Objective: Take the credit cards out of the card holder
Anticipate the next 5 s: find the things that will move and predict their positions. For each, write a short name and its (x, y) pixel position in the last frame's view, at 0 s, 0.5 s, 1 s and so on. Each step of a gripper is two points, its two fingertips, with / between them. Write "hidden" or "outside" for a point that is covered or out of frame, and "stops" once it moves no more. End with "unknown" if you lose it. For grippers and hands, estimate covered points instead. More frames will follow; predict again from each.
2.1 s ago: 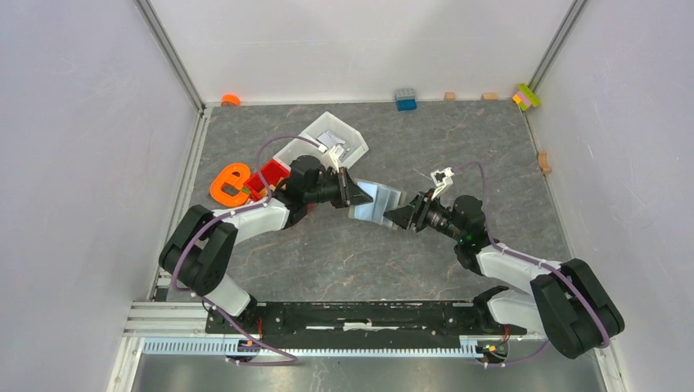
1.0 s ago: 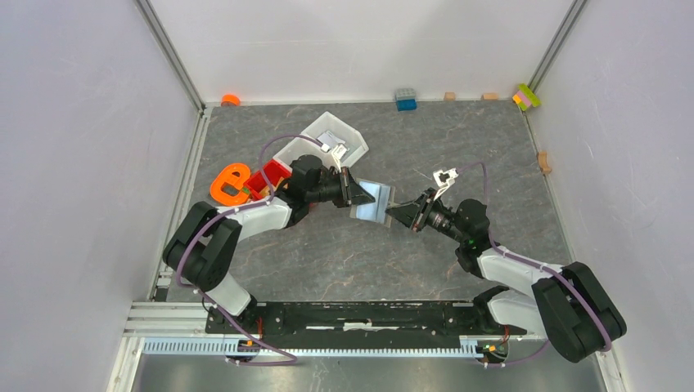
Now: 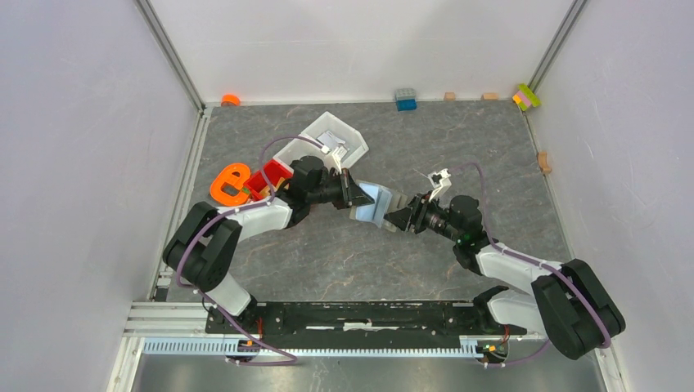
robot's right gripper: (386, 214)/(395, 212) (388, 213)/(398, 212) (387, 214)/(399, 212) (387, 214)/(399, 212) (387, 215)/(399, 213) (386, 216)/(397, 214) (390, 211)/(395, 210) (394, 207)/(413, 205) (393, 210)/(397, 207) stops

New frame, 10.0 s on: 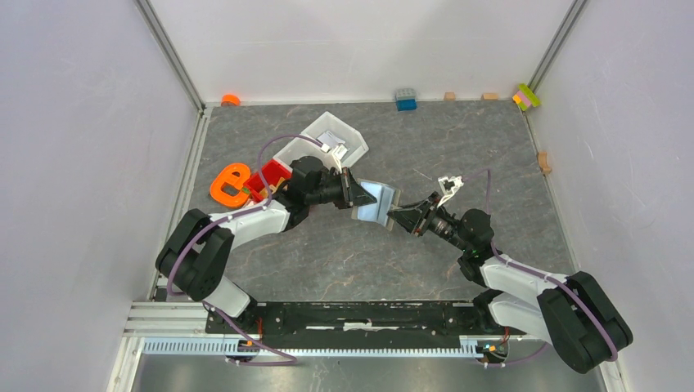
card holder with blue sleeves: (375, 204) (375, 204) (374, 204) (376, 204) (376, 206) (378, 207) (382, 208) (387, 211) stops
robot's left gripper: (375, 200)/(376, 200) (375, 200)/(376, 200) (375, 200)/(376, 200) (374, 201)/(375, 201) (370, 203)/(371, 203) (370, 203)/(371, 203) (372, 203)/(373, 203) (385, 207)/(385, 207) (384, 206)/(391, 206) (381, 208)/(397, 211) (386, 212)/(403, 219)

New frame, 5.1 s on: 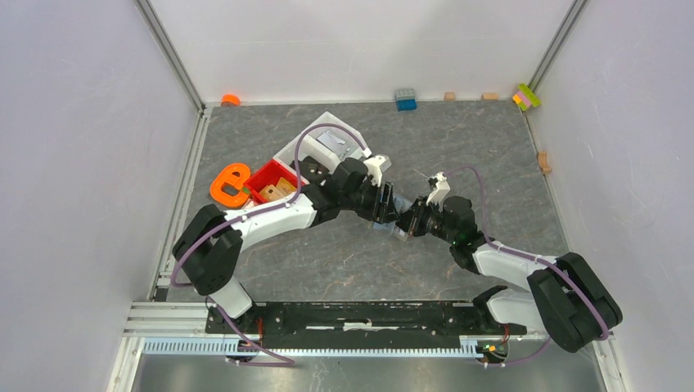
card holder with blue sleeves: (389, 213) (388, 213) (389, 213) (386, 210) (382, 205) (381, 203) (386, 202) (391, 198) (395, 197) stops
black credit card: (387, 211) (385, 210) (384, 211) (380, 209) (374, 204) (372, 203) (377, 202) (382, 199) (386, 198) stops
robot's left gripper: (385, 212)/(399, 218) (379, 208)/(383, 209) (377, 205)/(381, 206) (377, 206)/(378, 206) (368, 198)/(369, 198) (367, 198)/(368, 198) (371, 198)/(372, 198) (378, 195)/(378, 195) stops
robot's right gripper: (392, 218)/(393, 218) (393, 219)/(394, 219) (392, 218)/(394, 218) (390, 215)/(397, 215) (400, 205)/(409, 205) (401, 200)/(405, 198) (390, 212)/(392, 211) (390, 207)/(394, 205) (394, 208)/(395, 208) (396, 208)/(396, 208) (401, 206)/(401, 206)

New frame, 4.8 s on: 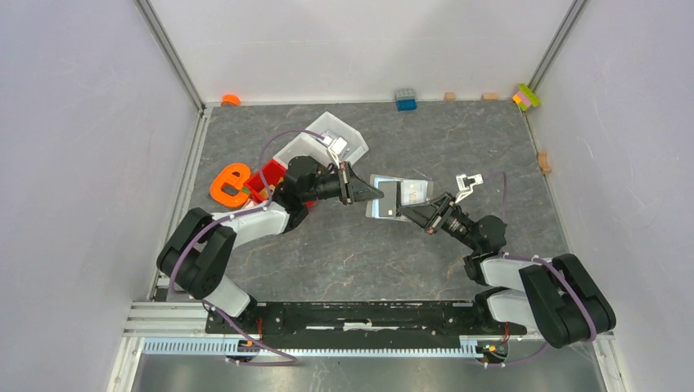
card holder with blue sleeves: (399, 198) (399, 198) (400, 200) (401, 202) (401, 204) (395, 201) (372, 189) (343, 180) (318, 176) (306, 174) (305, 174)
black credit card: (389, 199) (388, 198) (391, 200) (395, 201) (395, 205) (400, 202) (405, 199) (398, 196) (373, 182) (346, 162) (333, 148)
robot's left gripper: (382, 193)/(382, 193) (382, 195)/(382, 195) (386, 198)/(387, 198) (388, 199)/(388, 199) (387, 199)/(388, 199) (379, 195)/(380, 195) (356, 183)/(357, 183) (327, 181)/(328, 181) (303, 180)/(303, 180) (293, 181)/(294, 181) (293, 181)/(293, 181)
robot's right gripper: (399, 207)/(399, 207) (402, 206)/(403, 205) (402, 205)/(403, 204) (402, 206)/(403, 204) (401, 207)/(401, 207) (408, 206)/(408, 206) (413, 202)/(413, 202) (404, 199)/(404, 199) (380, 185)/(380, 185) (349, 163)/(349, 163) (317, 161)/(317, 161)

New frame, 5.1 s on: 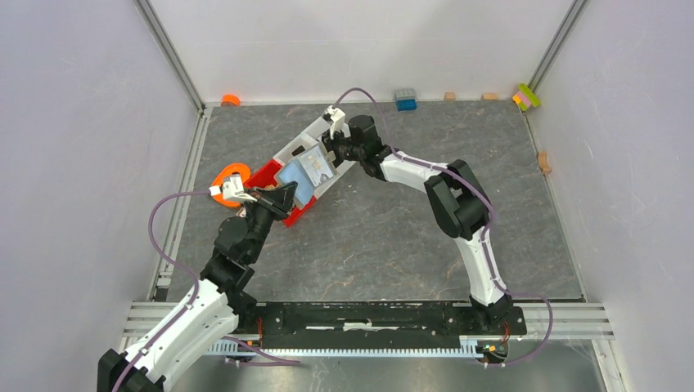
card holder with blue sleeves: (305, 174) (306, 175) (312, 177) (323, 180) (351, 188) (369, 193) (369, 196) stops
black credit card: (329, 144) hidden hidden (302, 164) (308, 168) (311, 168) hidden hidden hidden hidden hidden
robot's left gripper: (293, 181)/(293, 181) (293, 182)/(294, 182) (295, 182)/(296, 182) (307, 187)/(308, 186) (340, 187)/(340, 188) (353, 190)/(353, 191) (356, 191)/(357, 191) (336, 184)/(347, 181) (352, 189)/(358, 188) (368, 200)/(374, 200) (374, 196)/(376, 195)
robot's right gripper: (313, 159)/(313, 159) (316, 165)/(321, 162) (339, 145)/(360, 137) (397, 191)/(425, 185) (385, 207)/(407, 194) (385, 206)/(398, 197) (385, 208)/(387, 205) (386, 210)/(386, 210) (385, 214)/(385, 214) (383, 211)/(383, 211) (386, 207)/(386, 207)

